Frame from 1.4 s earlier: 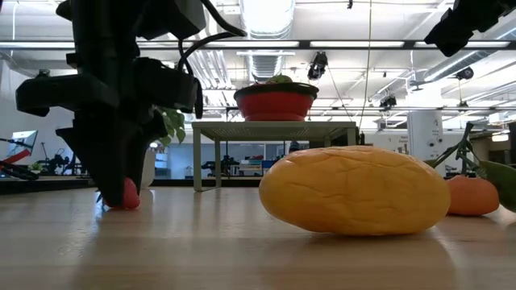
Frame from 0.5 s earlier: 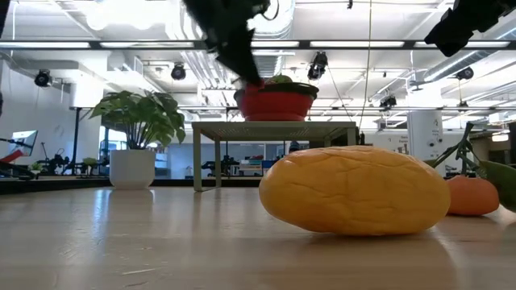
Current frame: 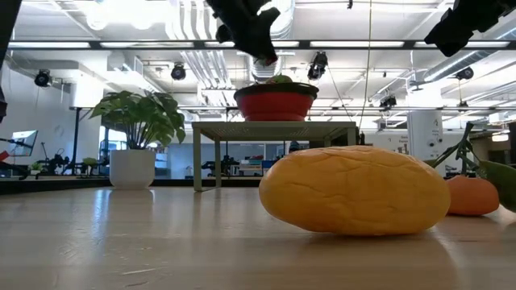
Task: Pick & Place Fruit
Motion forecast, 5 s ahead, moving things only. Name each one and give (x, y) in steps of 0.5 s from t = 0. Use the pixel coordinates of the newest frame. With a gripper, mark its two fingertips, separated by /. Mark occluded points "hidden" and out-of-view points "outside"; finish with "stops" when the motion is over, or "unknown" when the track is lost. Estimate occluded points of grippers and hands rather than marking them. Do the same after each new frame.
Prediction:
red strawberry: (266, 59) (262, 68) (259, 78) (255, 87) stops
robot's left gripper: (264, 58)/(271, 57) (255, 69)/(263, 68) (252, 75)/(260, 74) (250, 82)/(258, 82) (250, 82)/(259, 81) (248, 78)/(258, 77) (246, 56)/(255, 52) (240, 51)/(245, 44) (244, 37)/(249, 26) (220, 42)/(222, 33) (218, 45)/(219, 36)
robot's right gripper: (424, 42)/(424, 42) (424, 42)/(424, 42) (425, 42)/(424, 42) (424, 42)/(424, 42) (424, 42)/(424, 42) (424, 42)/(424, 42) (424, 42)/(424, 42) (424, 42)/(424, 42) (405, 22)/(405, 22) (378, 26)/(378, 26) (413, 39)/(405, 49)

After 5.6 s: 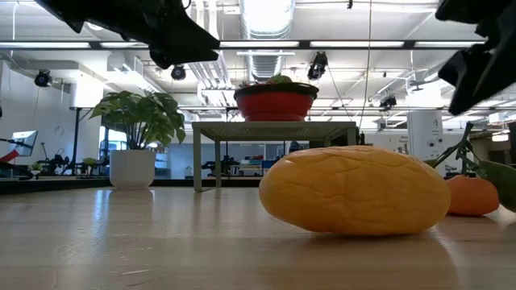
orange tangerine with leaves: (470, 194) (473, 190) (475, 187) (396, 107) (323, 61) (296, 66) (291, 74) (290, 80) (289, 85) stops
robot's left gripper: (215, 55)/(216, 45) (215, 55)/(217, 45) (215, 55)/(217, 44) (215, 55)/(217, 44) (218, 44)/(220, 35) (214, 36)/(221, 32) stops
robot's right gripper: (476, 96)/(453, 111) (471, 128)/(454, 136) (465, 128)/(463, 129) (405, 73)/(405, 73) (333, 25)/(333, 25) (304, 36)/(304, 36) (293, 71)/(293, 71) (293, 70)/(293, 70) (294, 74)/(294, 74) (293, 73)/(295, 76) (295, 69)/(297, 73)

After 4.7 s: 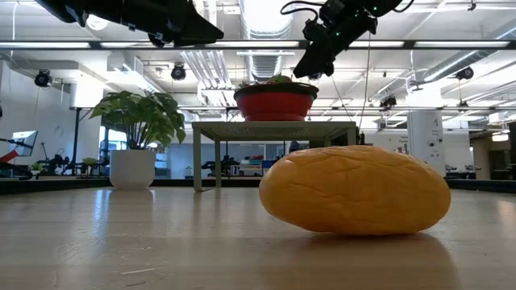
yellow mango: (355, 191) (355, 191) (355, 191) (355, 191) (355, 191) (355, 191) (364, 164) (358, 130) (330, 87) (302, 43) (300, 52)
robot's left gripper: (213, 39)/(220, 35) (213, 39)/(220, 35) (213, 39)/(220, 35) (213, 39)/(220, 35) (213, 43)/(219, 40) (212, 47)/(218, 45) (211, 53)/(217, 51) (210, 57)/(215, 56) stops
robot's right gripper: (293, 73)/(295, 76) (302, 58)/(303, 64) (314, 32)/(306, 45) (344, 28)/(326, 48) (378, 50)/(337, 84) (402, 124)/(330, 145) (404, 198)/(337, 195) (387, 116)/(349, 125) (310, 30)/(304, 43) (296, 41)/(303, 48) (293, 60)/(302, 65)

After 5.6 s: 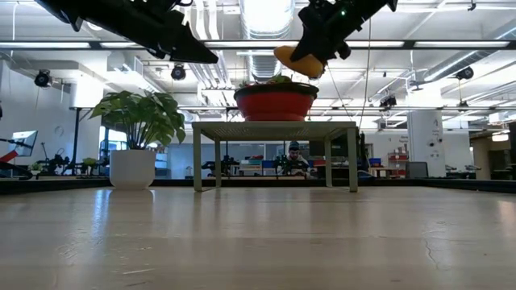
yellow mango: (299, 61) (298, 63) (296, 72) (299, 76) (309, 79) (318, 82) (414, 139) (457, 174) (455, 178) stops
robot's right gripper: (292, 60)/(301, 65) (291, 61)/(300, 65) (289, 73)/(298, 76) (291, 78)/(302, 80) (287, 67)/(299, 69) (287, 62)/(296, 65) (304, 54)/(311, 56) (381, 49)/(387, 54) (416, 96)/(431, 95) (427, 120)/(461, 115) (427, 148)/(464, 143)

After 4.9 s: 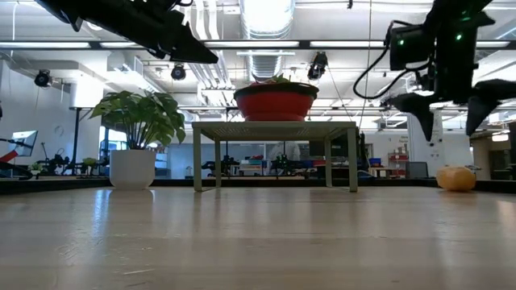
yellow mango: (456, 179) (455, 178) (453, 178) (452, 172) (432, 141) (398, 91) (355, 65) (320, 62) (307, 63) (302, 65) (300, 71)
robot's right gripper: (430, 141)/(469, 136) (428, 167)/(460, 161) (430, 186)/(459, 180) (436, 186)/(456, 181) (413, 155)/(432, 154) (380, 93)/(395, 97) (333, 45)/(343, 54) (300, 54)/(310, 59) (285, 54)/(295, 59) (283, 56)/(293, 61) (280, 62)/(291, 66)

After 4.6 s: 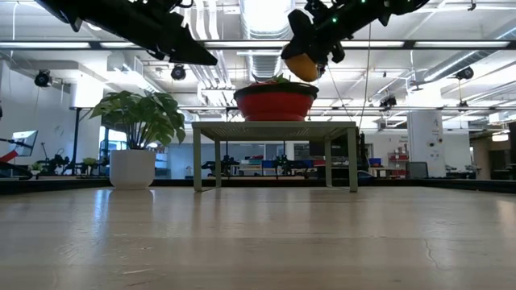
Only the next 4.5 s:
yellow mango: (302, 65) (300, 74) (299, 77) (312, 92) (362, 148) (388, 174) (396, 176) stops
robot's right gripper: (283, 57)/(293, 62) (280, 67)/(290, 70) (280, 71)/(292, 74) (279, 69)/(292, 72) (290, 57)/(302, 60) (371, 63)/(383, 63) (390, 110)/(408, 108) (389, 139)/(411, 136) (379, 153)/(407, 150) (376, 163)/(402, 162)

